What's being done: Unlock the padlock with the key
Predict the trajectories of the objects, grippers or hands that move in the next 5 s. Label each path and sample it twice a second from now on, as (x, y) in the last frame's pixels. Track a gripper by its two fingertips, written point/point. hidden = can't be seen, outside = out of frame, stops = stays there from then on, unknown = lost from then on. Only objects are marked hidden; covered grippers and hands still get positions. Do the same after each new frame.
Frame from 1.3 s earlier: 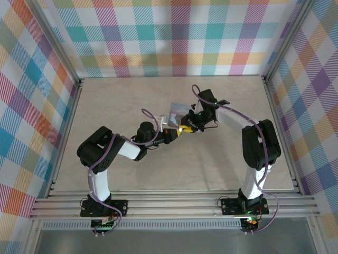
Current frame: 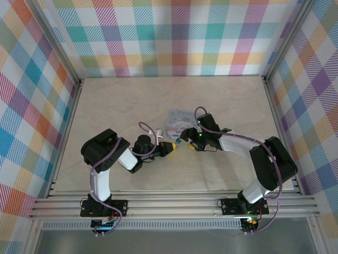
light blue cartoon tin box: (183, 125) (183, 125) (184, 125) (184, 125) (184, 124) (184, 123) (184, 121) (184, 121) (185, 119) (187, 119) (188, 120)
small blue padlock: (178, 141) hidden hidden hidden hidden hidden hidden hidden hidden (182, 129) (182, 129)
small metal key: (175, 144) (176, 144) (176, 145) (176, 145) hidden hidden hidden hidden hidden (180, 131) (180, 131)
robot's left gripper: (176, 145)/(176, 145) (176, 145)/(176, 146) (176, 148)/(176, 148) (176, 148)/(176, 148) (172, 148)/(172, 148) (169, 150)/(169, 150) (168, 150)/(168, 150) (168, 150)/(168, 150) (174, 142)/(174, 142) (176, 136)/(176, 136) (178, 133)/(178, 133)
robot's right gripper: (181, 137)/(189, 143) (178, 135)/(185, 141) (177, 134)/(184, 140) (180, 139)/(188, 143) (178, 138)/(186, 140) (178, 134)/(186, 135) (179, 133)/(183, 133) (181, 133)/(184, 133) (181, 130)/(184, 131) (182, 127)/(185, 129) (182, 127)/(184, 129)

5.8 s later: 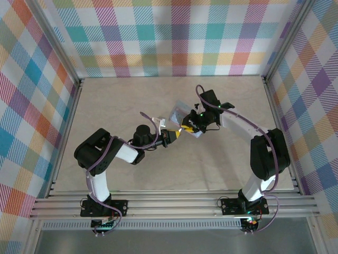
light blue cartoon tin box: (189, 119) (188, 120) (189, 122) (191, 124) (193, 125) (194, 125) (194, 125) (194, 126) (194, 126) (194, 127) (196, 130)
small blue padlock: (182, 128) (183, 130) (184, 135) (184, 139) (186, 140) (187, 141) (188, 142) (189, 143) (190, 144) (191, 145) (194, 146)
robot's left gripper: (179, 131)/(179, 131) (182, 132)/(182, 132) (182, 134)/(182, 134) (184, 141)/(184, 141) (185, 141)/(185, 141) (186, 142)/(186, 142) (186, 142)/(186, 142) (187, 144)/(187, 144) (190, 147)/(190, 147) (190, 148)/(190, 148) (192, 147)/(192, 147)
robot's right gripper: (182, 126)/(185, 128) (183, 128)/(185, 130) (183, 130)/(185, 132) (184, 137)/(188, 139) (184, 138)/(192, 143) (186, 135)/(193, 142) (187, 135)/(191, 139) (189, 138)/(191, 140) (191, 141)/(193, 143) (189, 141)/(191, 143) (190, 137)/(197, 142)

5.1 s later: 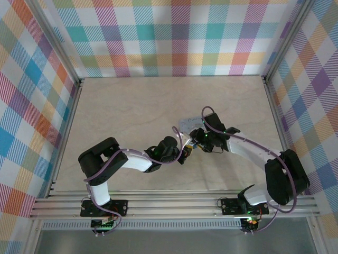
light blue cartoon tin box: (197, 131) (197, 131) (198, 132) (196, 132) (193, 131) (191, 129) (191, 129) (190, 129) (190, 129) (191, 130) (188, 130)
small blue padlock: (194, 146) (195, 147) (194, 149) (191, 148) (187, 147) (183, 145) (182, 145) (183, 145) (184, 146) (186, 147) hidden
robot's left gripper: (192, 147)/(192, 147) (191, 148)/(192, 148) (192, 151)/(192, 151) (187, 150)/(187, 150) (181, 146)/(181, 146) (180, 146)/(181, 146) (181, 146)/(181, 146) (183, 145)/(183, 145) (184, 146)/(184, 146) (180, 150)/(185, 150) (172, 145)/(179, 146)
robot's right gripper: (190, 139)/(197, 144) (194, 137)/(200, 142) (200, 145)/(204, 149) (196, 143)/(201, 147) (188, 138)/(193, 141) (184, 142)/(191, 147) (181, 141)/(187, 146) (181, 138)/(186, 144) (184, 141)/(186, 144) (186, 145)/(189, 146) (186, 146)/(190, 146)

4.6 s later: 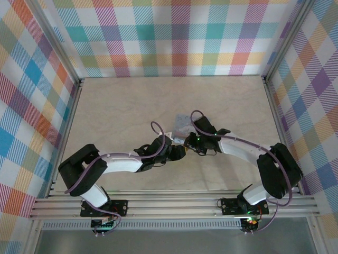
light blue cartoon tin box: (191, 130) (187, 131) (183, 131) (180, 131) (178, 130) (177, 128) (173, 132) (169, 129) (168, 126) (168, 124) (166, 124)
robot's left gripper: (179, 149)/(185, 149) (170, 145)/(176, 145) (170, 148)/(173, 148) (166, 141)/(167, 141) (161, 139)/(161, 139) (156, 144)/(156, 144) (152, 146)/(152, 146) (148, 146)/(148, 146) (149, 146)/(149, 146) (146, 145)/(146, 145) (147, 143)/(147, 143)
robot's right gripper: (186, 144)/(189, 146) (188, 146)/(192, 146) (194, 147)/(197, 145) (180, 145)/(182, 142) (179, 142)/(181, 138) (177, 141)/(178, 138) (175, 147)/(176, 143) (173, 144)/(173, 141) (173, 134)/(174, 131) (174, 137)/(174, 134) (165, 136)/(164, 133)

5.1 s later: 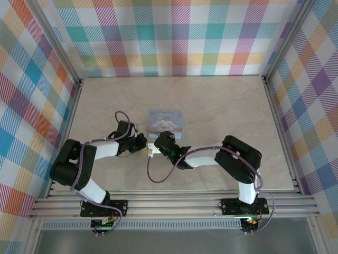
small blue padlock: hidden hidden (200, 138) (213, 131) (222, 125) (221, 127) stops
robot's left gripper: (147, 142)/(147, 142) (144, 138)/(144, 138) (153, 132)/(155, 131) (166, 124)/(183, 129) (159, 126)/(176, 132) (152, 125)/(170, 132) (136, 119)/(156, 125) (104, 124)/(124, 123) (103, 133)/(122, 132) (108, 130)/(126, 130) (108, 123)/(126, 123)
robot's right gripper: (165, 136)/(165, 133) (157, 130)/(158, 126) (180, 122)/(183, 120) (224, 128)/(228, 129) (221, 120)/(225, 121) (220, 123)/(229, 124) (223, 116)/(237, 117) (231, 123)/(251, 124) (229, 126)/(248, 128) (228, 121)/(246, 122) (228, 121)/(246, 123)

